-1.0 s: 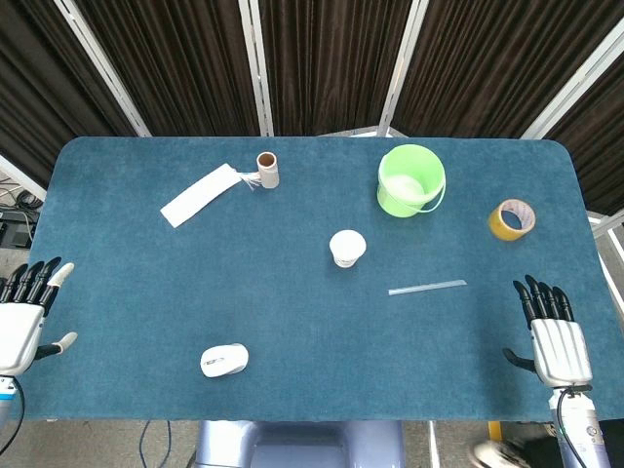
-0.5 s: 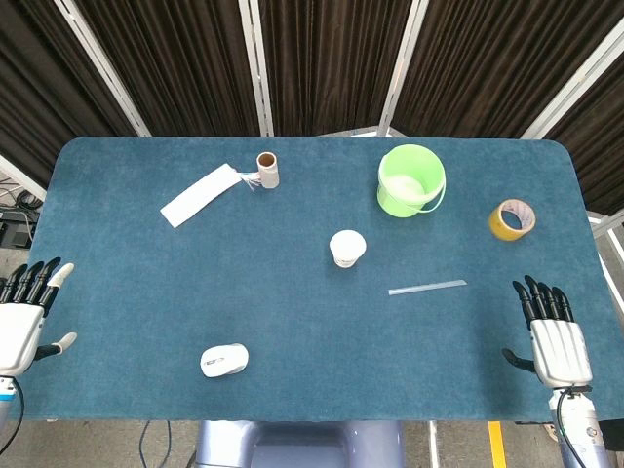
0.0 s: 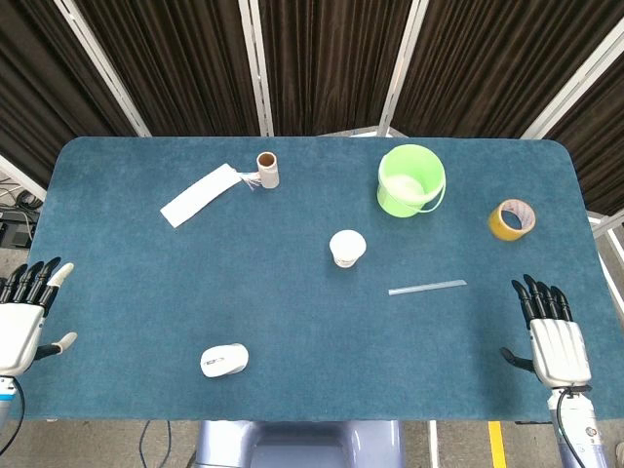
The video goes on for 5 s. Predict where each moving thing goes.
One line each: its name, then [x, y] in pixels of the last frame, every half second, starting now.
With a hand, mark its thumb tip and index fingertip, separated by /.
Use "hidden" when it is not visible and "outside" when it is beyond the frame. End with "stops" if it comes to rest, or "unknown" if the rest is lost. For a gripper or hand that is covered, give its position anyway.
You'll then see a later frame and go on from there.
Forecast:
clear plastic straw: [427, 288] [427, 288] [427, 288] [427, 288] [427, 288] [427, 288] [428, 289] [423, 288] [401, 267] [381, 228] [362, 220]
right robot hand: [501, 350]/[513, 281] [477, 327]/[479, 287] [446, 309]/[448, 279] [430, 301]/[432, 280] [420, 298]/[422, 281] [420, 295]/[420, 283] [420, 294]/[420, 285] [415, 292]/[415, 284] [390, 271]/[393, 261] [378, 228]/[382, 220] [359, 219]/[364, 212]

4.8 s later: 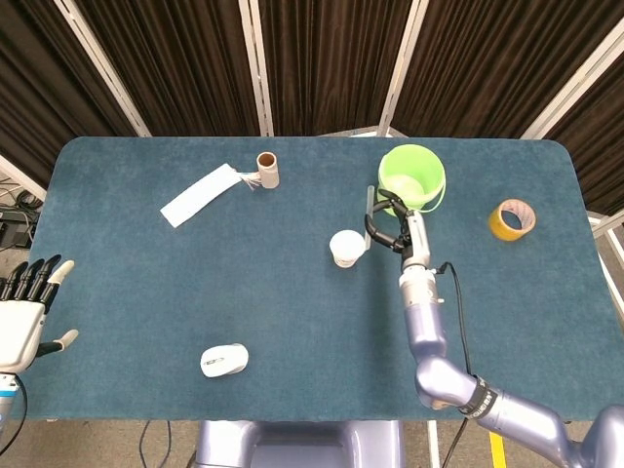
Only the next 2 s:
clear plastic straw: [369, 217] [351, 223] [350, 220] [339, 234] [331, 246]
right robot hand: [367, 216]/[371, 210] [348, 223]/[352, 215] [346, 220]/[350, 214] [345, 227]/[351, 214] [343, 233]/[351, 214]

